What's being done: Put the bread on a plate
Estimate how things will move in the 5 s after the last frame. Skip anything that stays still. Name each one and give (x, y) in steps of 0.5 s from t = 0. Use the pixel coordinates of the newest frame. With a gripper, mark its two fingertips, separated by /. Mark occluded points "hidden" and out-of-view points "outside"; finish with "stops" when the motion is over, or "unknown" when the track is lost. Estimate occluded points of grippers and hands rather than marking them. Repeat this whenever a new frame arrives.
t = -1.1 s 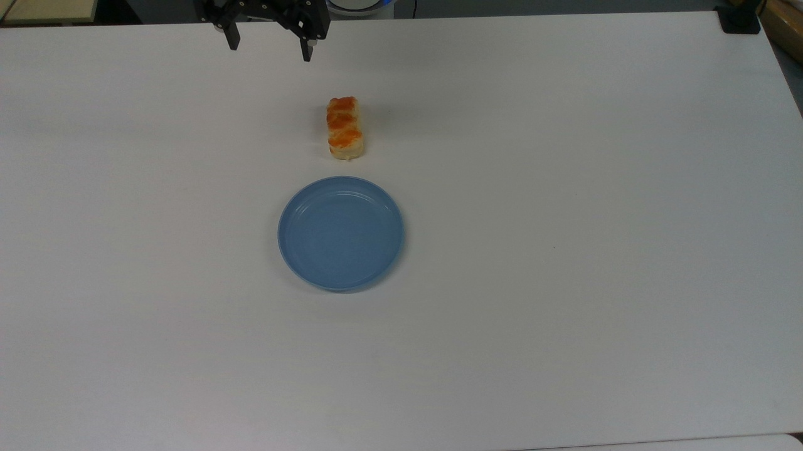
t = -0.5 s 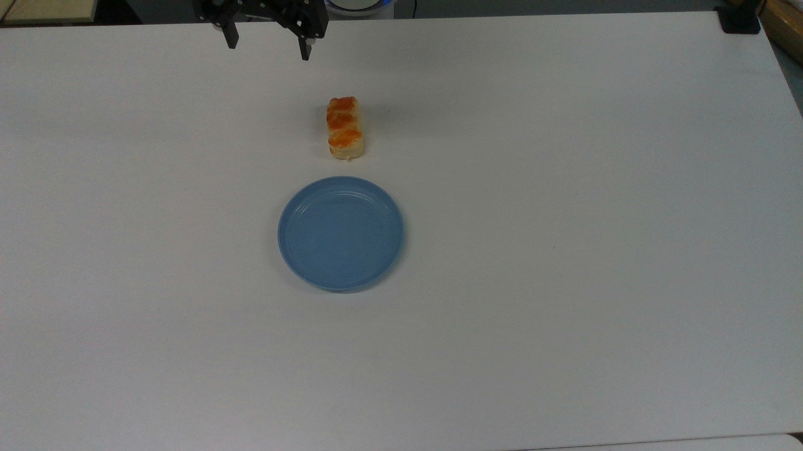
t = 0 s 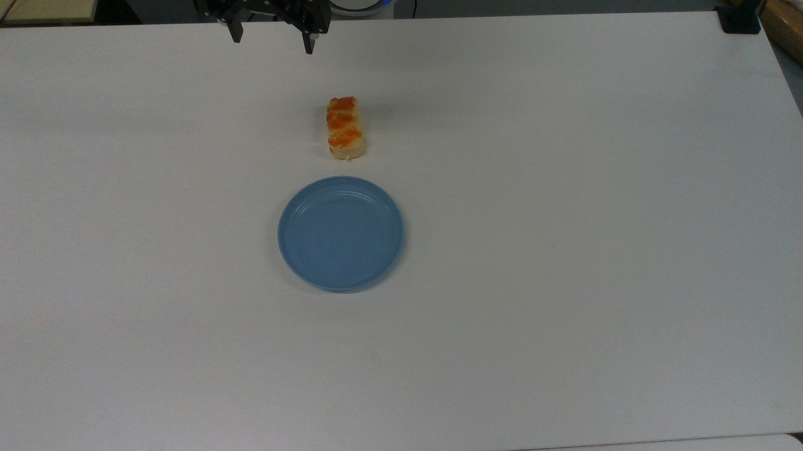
golden bread roll: (345, 129) (345, 129) (345, 129) (346, 129) (348, 128) (350, 129) (348, 132) (348, 132) (348, 132) (347, 132) (342, 145)
gripper: (244, 44)/(307, 52) (261, 54)/(322, 60) (291, 94)/(346, 98) (295, 111)/(347, 113) (304, 117)/(353, 117) (306, 120)/(356, 120) (301, 120)/(351, 121) (309, 120)/(359, 121) (323, 124)/(371, 124) (334, 130)/(366, 130) (339, 139)/(355, 139)

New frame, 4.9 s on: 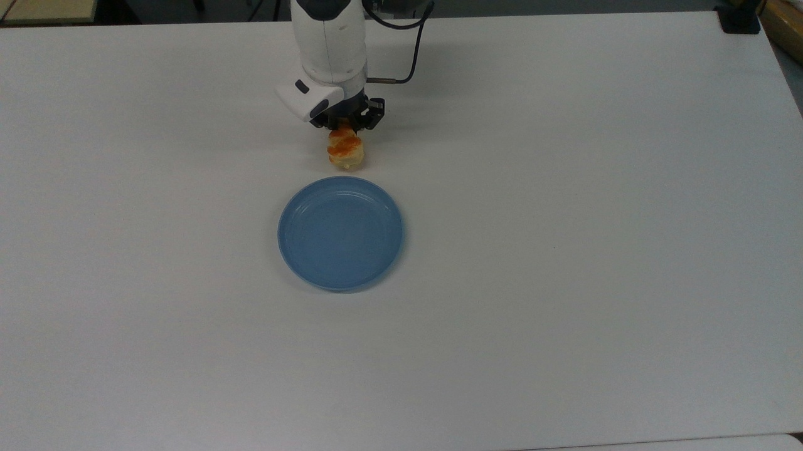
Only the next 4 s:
golden bread roll: (345, 139) (329, 172) (327, 214) (327, 231) stops
gripper: (341, 137)/(357, 137) (328, 165)/(341, 166) (327, 219)/(337, 219) (315, 222)/(356, 226) (299, 192)/(356, 198) (274, 101)/(338, 107) (229, 78)/(295, 88) (205, 45)/(270, 58) (201, 43)/(267, 56)

